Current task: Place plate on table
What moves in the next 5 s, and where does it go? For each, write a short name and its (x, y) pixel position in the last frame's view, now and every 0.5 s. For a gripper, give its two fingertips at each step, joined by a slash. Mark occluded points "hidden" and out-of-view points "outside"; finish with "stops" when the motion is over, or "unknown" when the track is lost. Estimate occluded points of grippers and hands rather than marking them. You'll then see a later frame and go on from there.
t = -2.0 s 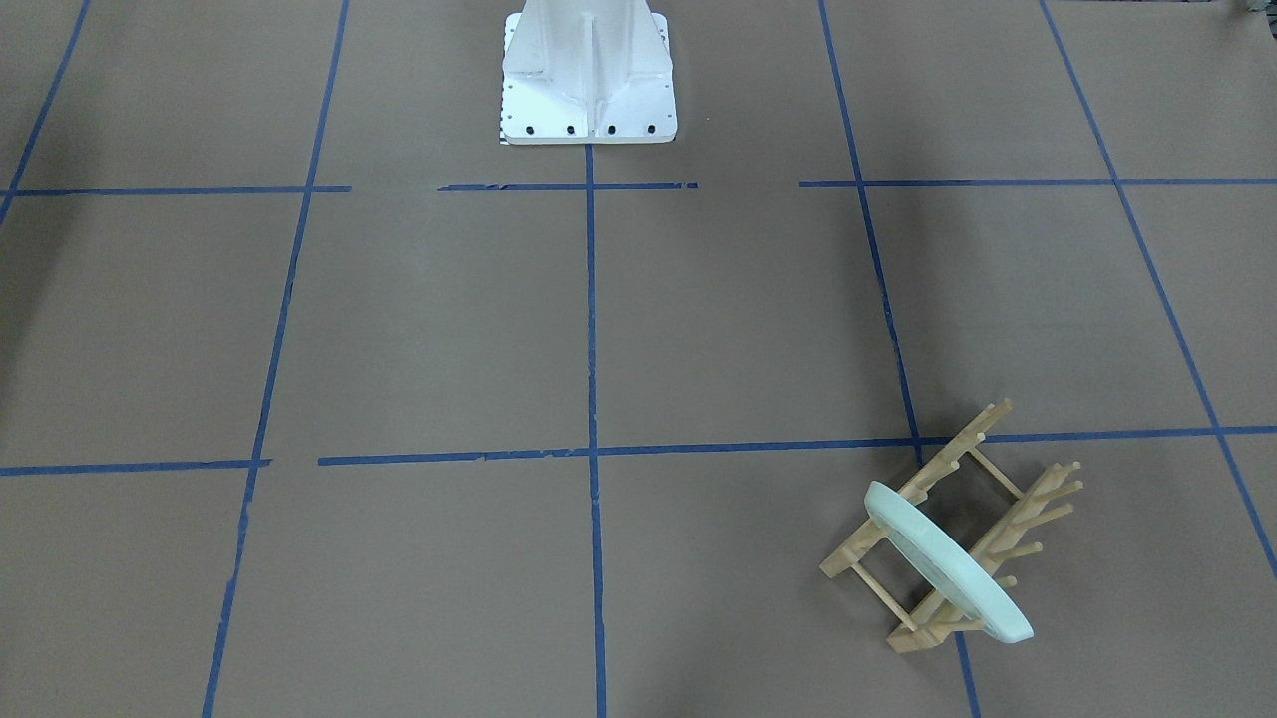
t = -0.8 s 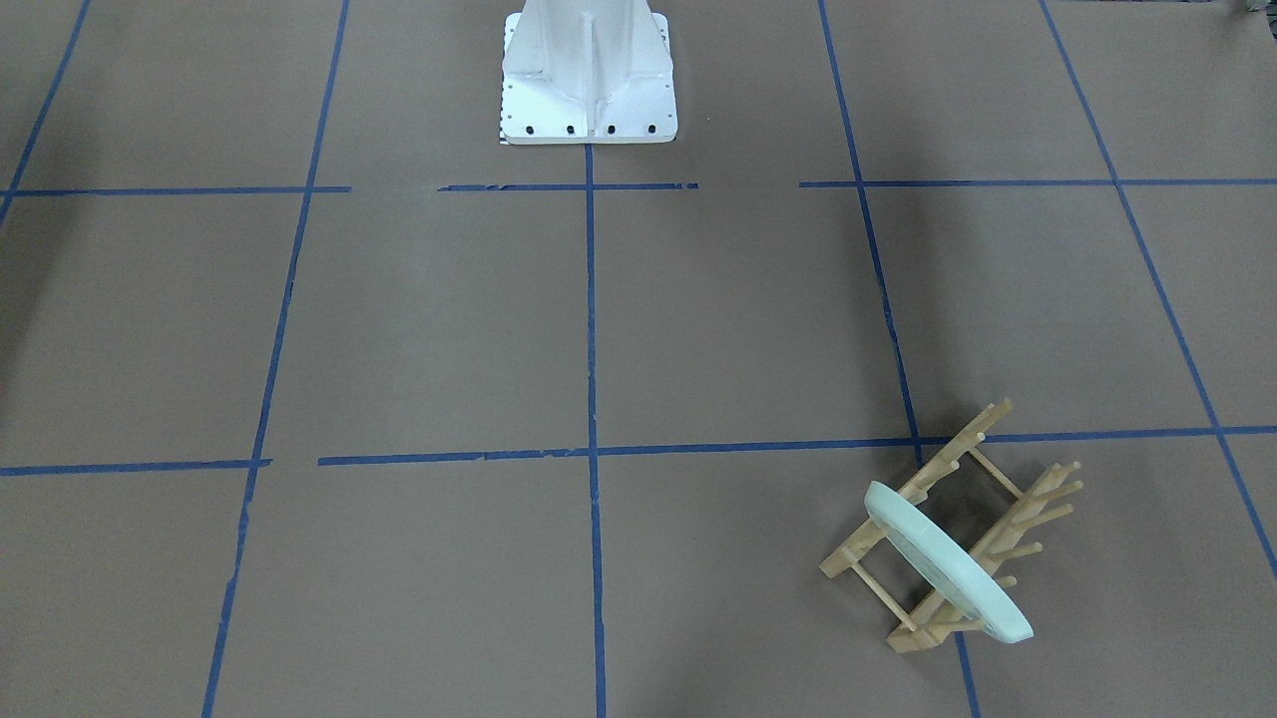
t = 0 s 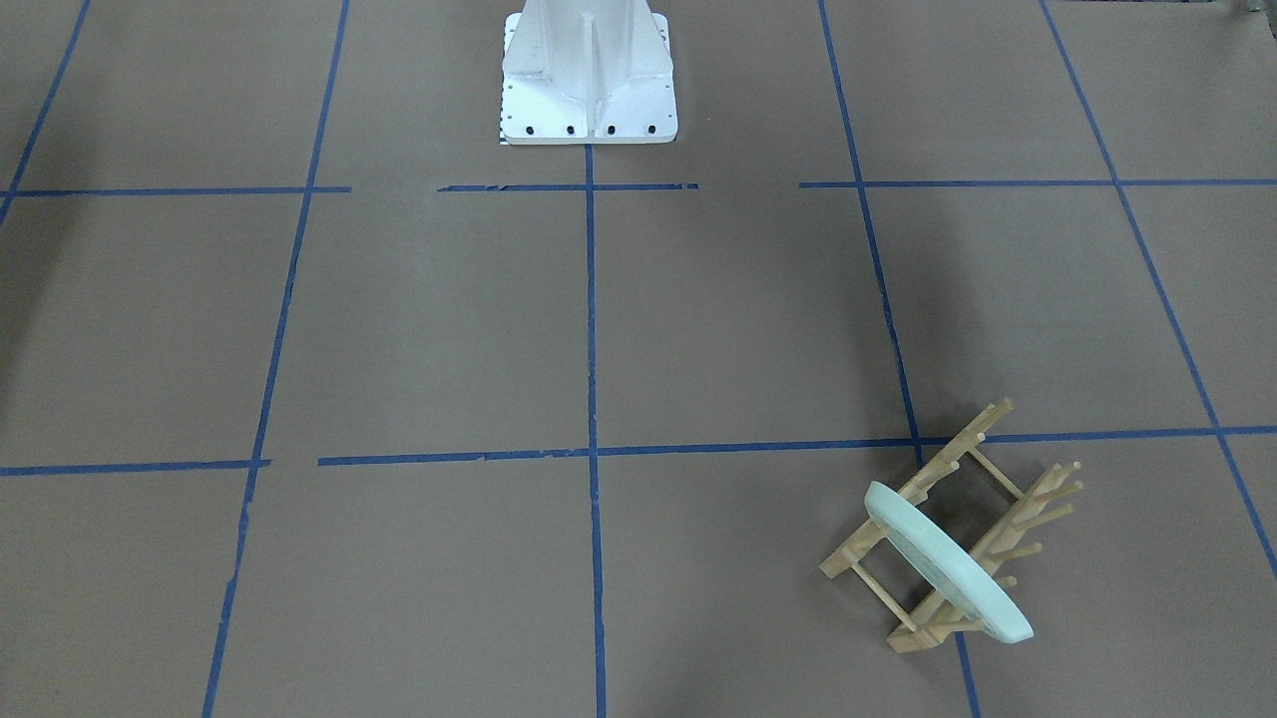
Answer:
light green plate: (948, 560) (948, 560) (948, 560) (948, 560) (948, 560) (954, 562) (963, 565) (972, 567) (928, 510) (854, 419) (779, 327)
robot's left gripper: outside (1226, 467)/(1211, 488) (1136, 510)/(1147, 526) (1047, 532)/(1059, 546) (1014, 559)/(1020, 577) (989, 581)/(991, 598) (983, 596)/(983, 598) (996, 589)/(996, 590) (957, 504)/(957, 505) (783, 411)/(781, 413) (718, 346)/(716, 347)

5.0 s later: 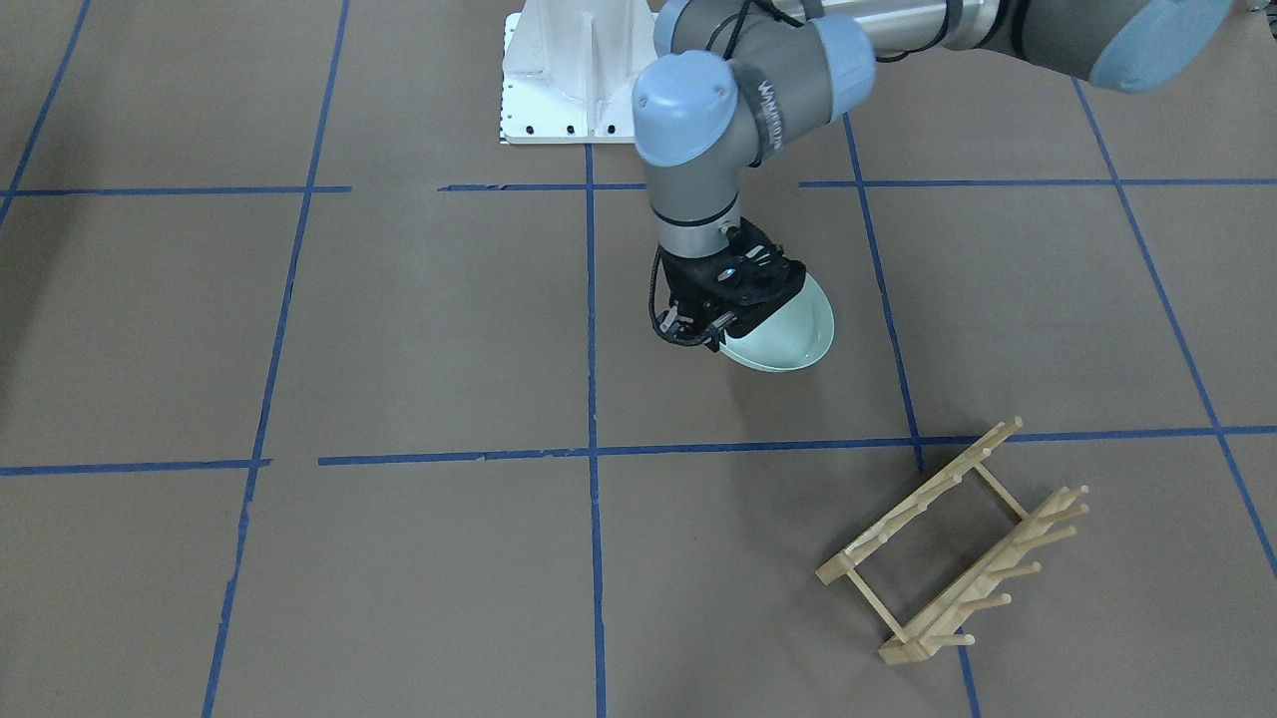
light green plate: (772, 319) (752, 298) (734, 279) stops
robot's left gripper: (715, 344)/(714, 345) (696, 330)/(694, 332) (686, 318)/(684, 320) (717, 321)/(674, 348) (993, 383)/(900, 415) outside outside outside outside outside outside

